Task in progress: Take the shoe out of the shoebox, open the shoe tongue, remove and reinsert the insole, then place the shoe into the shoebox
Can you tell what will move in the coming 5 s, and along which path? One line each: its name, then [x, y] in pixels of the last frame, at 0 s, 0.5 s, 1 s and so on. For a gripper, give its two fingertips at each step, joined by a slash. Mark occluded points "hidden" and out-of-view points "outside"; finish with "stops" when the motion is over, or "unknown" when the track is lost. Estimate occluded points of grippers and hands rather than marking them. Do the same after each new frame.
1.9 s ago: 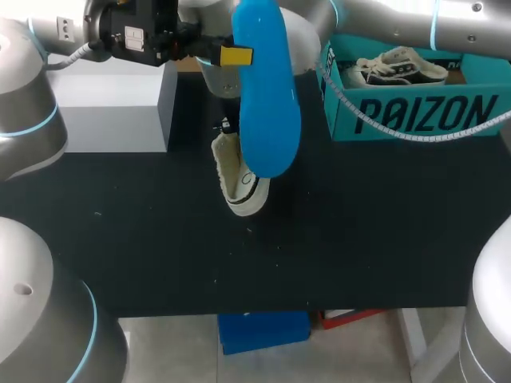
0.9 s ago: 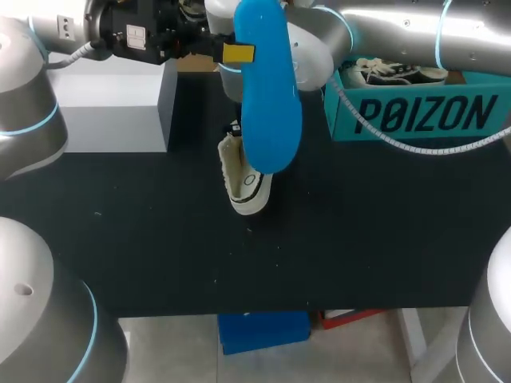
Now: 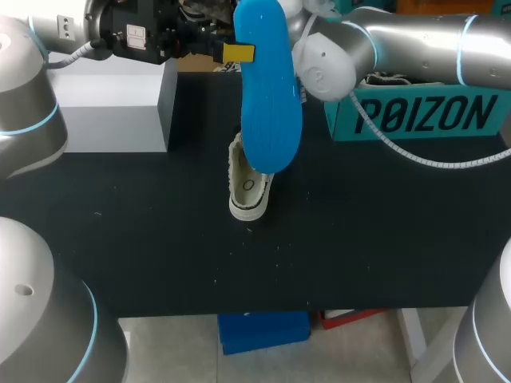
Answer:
white and blue insole: [270, 84] [270, 84] [270, 84] [270, 84] [270, 84] [270, 84] [270, 84] [270, 84] [270, 85] [266, 95] [263, 109]
robot's left gripper: [254, 51]/[253, 52] [254, 51]/[253, 52] [254, 51]/[253, 52] [254, 51]/[253, 52] [254, 51]/[253, 52] [254, 51]/[253, 52] [254, 51]/[253, 52] [254, 51]/[253, 52] [255, 53]/[254, 55] [256, 82]/[255, 85] [255, 105]/[254, 108]
robot's right gripper: [254, 162]/[280, 163] [263, 141]/[300, 150] [267, 110]/[301, 128] [275, 104]/[306, 126] [276, 96]/[302, 123] [287, 94]/[301, 123] [295, 83]/[300, 113] [300, 78]/[303, 104] stops

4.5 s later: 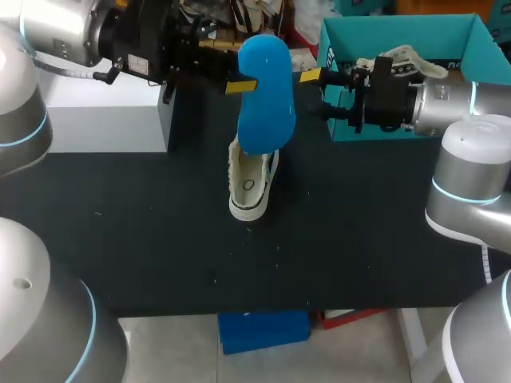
white and blue insole: [266, 95] [263, 109] [261, 113] [258, 149] [254, 177] [253, 183] [251, 184] [242, 180] [243, 163] [251, 144] [252, 144]
robot's left gripper: [256, 82]/[255, 85] [255, 105]/[254, 108] [253, 107]/[252, 111] [251, 158]/[250, 161] [244, 196]/[243, 198] [245, 205]/[244, 207] [246, 206]/[245, 208] [234, 212]/[233, 213] [238, 187]/[238, 189] [249, 170]/[249, 171] [249, 169]/[249, 171]
robot's right gripper: [301, 78]/[304, 104] [301, 78]/[303, 104] [300, 78]/[303, 104] [300, 78]/[303, 104] [301, 78]/[303, 104] [301, 78]/[303, 104] [301, 78]/[303, 104] [301, 78]/[303, 104] [300, 78]/[303, 104] [300, 78]/[303, 104] [294, 87]/[295, 113]

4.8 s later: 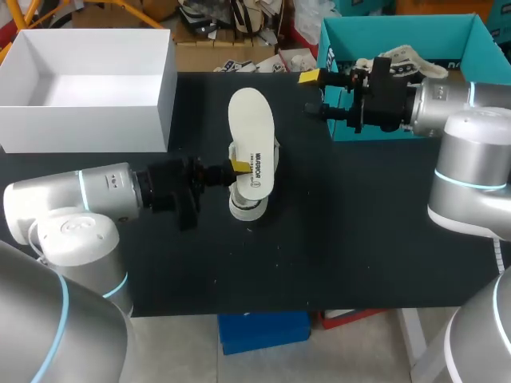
robot's left gripper: [249, 169]/[249, 171] [249, 169]/[249, 171] [249, 169]/[249, 171] [249, 169]/[249, 171] [249, 169]/[249, 171] [249, 169]/[249, 171] [249, 169]/[248, 172] [236, 163]/[220, 180] [237, 159]/[207, 170] [240, 161]/[202, 162] [259, 148]/[214, 155]
robot's right gripper: [300, 79]/[302, 105] [290, 91]/[288, 120] [280, 98]/[282, 127] [267, 110]/[268, 131] [259, 117]/[260, 134] [256, 127]/[257, 131] stops

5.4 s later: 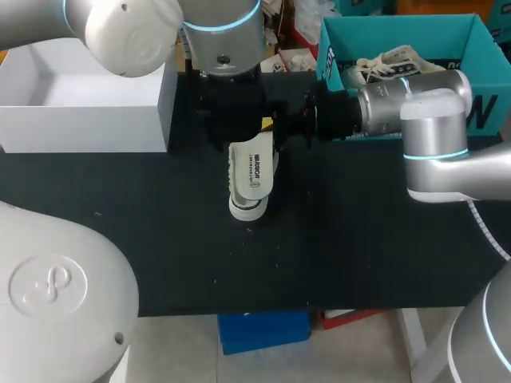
robot's left gripper: [277, 148]/[230, 151] [278, 154]/[229, 152] [278, 154]/[230, 153] [274, 139]/[227, 139] [266, 101]/[222, 102] [265, 76]/[223, 78] [267, 71]/[226, 72] [267, 89]/[223, 90] [267, 130]/[221, 133] [270, 156]/[222, 161] [259, 140]/[214, 151]

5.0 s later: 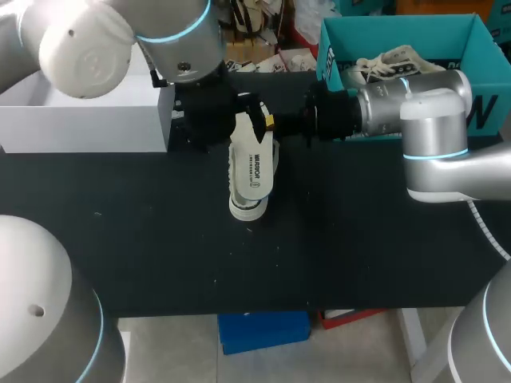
robot's left gripper: [259, 140]/[214, 151] [243, 141]/[205, 158] [240, 136]/[212, 159] [239, 134]/[214, 160] [221, 126]/[212, 160] [224, 128]/[223, 158] [234, 125]/[238, 152] [244, 128]/[246, 148] [252, 129]/[252, 142] [255, 136]/[255, 138] [250, 145]/[250, 147]
robot's right gripper: [255, 129]/[255, 130] [255, 129]/[255, 130] [255, 129]/[255, 130] [255, 129]/[255, 130] [255, 129]/[255, 130] [255, 129]/[255, 130] [255, 129]/[255, 130] [255, 129]/[255, 130] [255, 129]/[255, 130] [255, 129]/[255, 130] [259, 115]/[261, 128]

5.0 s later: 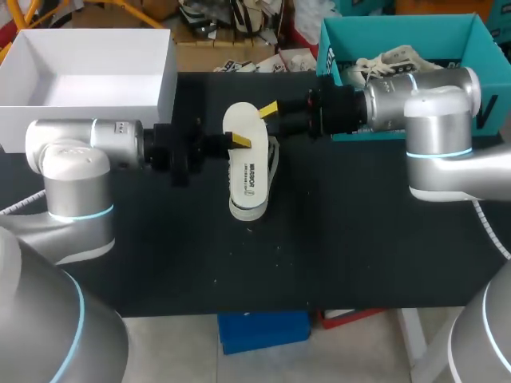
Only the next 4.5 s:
white and blue insole: [246, 155] [223, 184] [210, 211] [207, 217] [210, 214] [215, 209] [224, 202] [232, 195] [238, 191] [237, 191]
robot's left gripper: [250, 145]/[250, 147] [228, 176]/[227, 178] [216, 202]/[215, 204] [214, 208]/[213, 210] [213, 211]/[211, 213] [218, 209]/[216, 210] [234, 198]/[232, 200] [242, 191]/[241, 193] [248, 187]/[246, 188] [256, 180]/[249, 186]
robot's right gripper: [259, 115]/[261, 128] [278, 105]/[287, 134] [299, 112]/[312, 143] [316, 125]/[332, 158] [319, 130]/[336, 164] stops

